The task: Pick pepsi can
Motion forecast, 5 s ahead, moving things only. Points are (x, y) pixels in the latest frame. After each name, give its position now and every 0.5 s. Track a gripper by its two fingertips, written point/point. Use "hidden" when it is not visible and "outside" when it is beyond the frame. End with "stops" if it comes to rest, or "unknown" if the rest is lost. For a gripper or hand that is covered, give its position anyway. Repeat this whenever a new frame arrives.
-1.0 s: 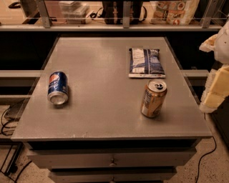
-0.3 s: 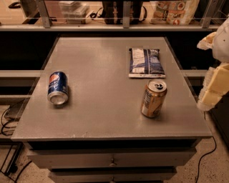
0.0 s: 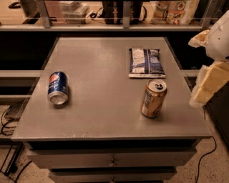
robot gripper: (190, 43)/(194, 104) (161, 40)/(168, 98) (133, 37)/(141, 91) (127, 38)/(136, 92) (111, 42)/(121, 92) (97, 47)/(107, 93) (83, 51)/(93, 94) (73, 55)/(82, 97) (62, 58)/(70, 98) (56, 62)/(63, 101) (53, 68)/(58, 103)

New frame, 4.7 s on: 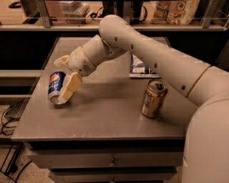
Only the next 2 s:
blue pepsi can: (58, 88) (57, 89) (57, 88) (59, 82) (64, 66)
robot gripper: (55, 63)/(62, 101) (52, 70)/(57, 104) (53, 72)/(56, 104) (55, 65)/(60, 97) (61, 48)/(68, 82)

